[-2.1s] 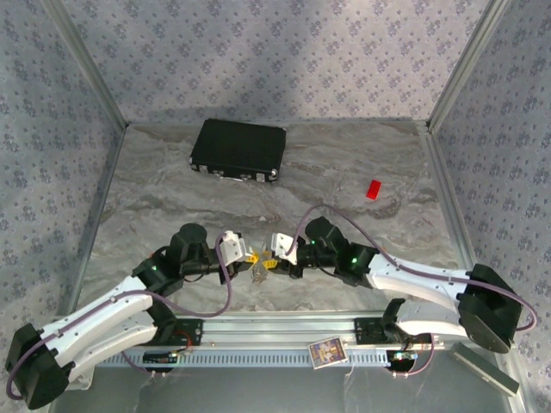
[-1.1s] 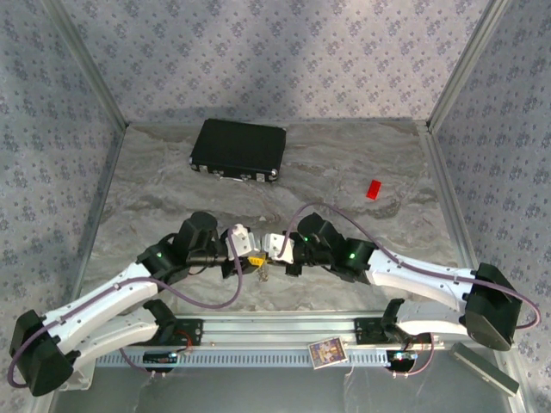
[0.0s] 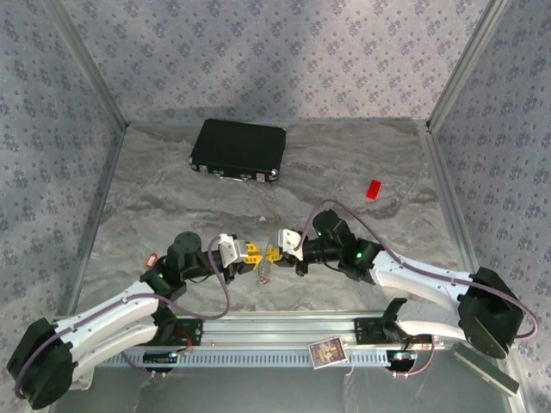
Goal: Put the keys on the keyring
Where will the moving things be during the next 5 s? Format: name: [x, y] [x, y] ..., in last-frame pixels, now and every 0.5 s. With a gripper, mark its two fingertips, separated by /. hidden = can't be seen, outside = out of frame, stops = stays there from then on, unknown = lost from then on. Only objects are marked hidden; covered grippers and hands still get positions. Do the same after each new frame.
robot's right gripper: [268, 256]/[268, 256] [266, 257]/[266, 257] [267, 258]/[267, 252] [270, 258]/[270, 252] [269, 256]/[269, 256] [268, 257]/[268, 257] [276, 245]/[280, 236] [306, 241]/[316, 240] [310, 244]/[319, 246] [309, 248]/[315, 250] [310, 251]/[311, 251]

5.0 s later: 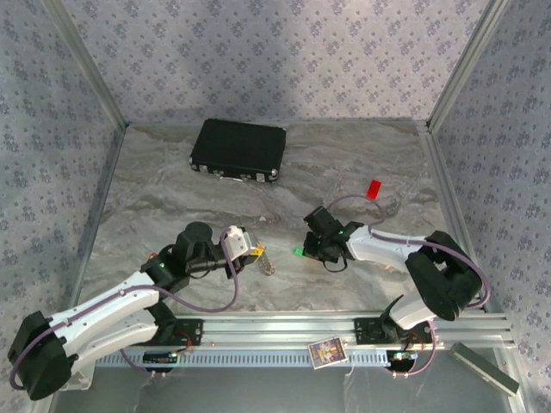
key with green tag: [301, 252] [302, 256] [296, 244] [278, 239] [272, 245] [268, 249] [267, 248] [266, 246] [267, 247] [268, 250] [270, 254]
robot's right gripper: [310, 251]/[311, 252] [308, 248]/[309, 248] [298, 234]/[299, 233] [278, 231]/[278, 231] [270, 243]/[270, 243] [267, 245]/[267, 245] [267, 242]/[267, 242] [268, 240]/[268, 240] [270, 239]/[270, 239] [269, 243]/[273, 237] [278, 248]/[282, 237]

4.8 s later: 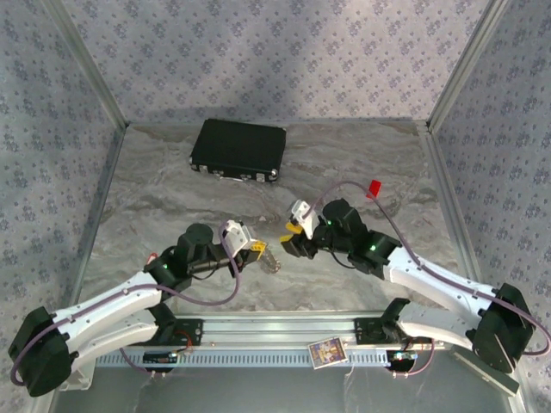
robot's left gripper: [264, 246]/[264, 246] [266, 251]/[266, 251] [267, 252]/[267, 252] [267, 252]/[267, 252] [267, 252]/[267, 253] [268, 253]/[268, 253] [268, 253]/[268, 253] [264, 248]/[267, 256] [266, 251]/[267, 257] [267, 257]/[267, 257] [266, 258]/[266, 258]
robot's right gripper: [280, 239]/[287, 228] [272, 256]/[273, 247] [271, 255]/[272, 247] [273, 253]/[273, 249] [273, 253]/[273, 253] [272, 257]/[273, 248] [270, 253]/[270, 253] [274, 255]/[274, 255] [272, 256]/[272, 256] [271, 258]/[271, 250] [275, 257]/[275, 255]

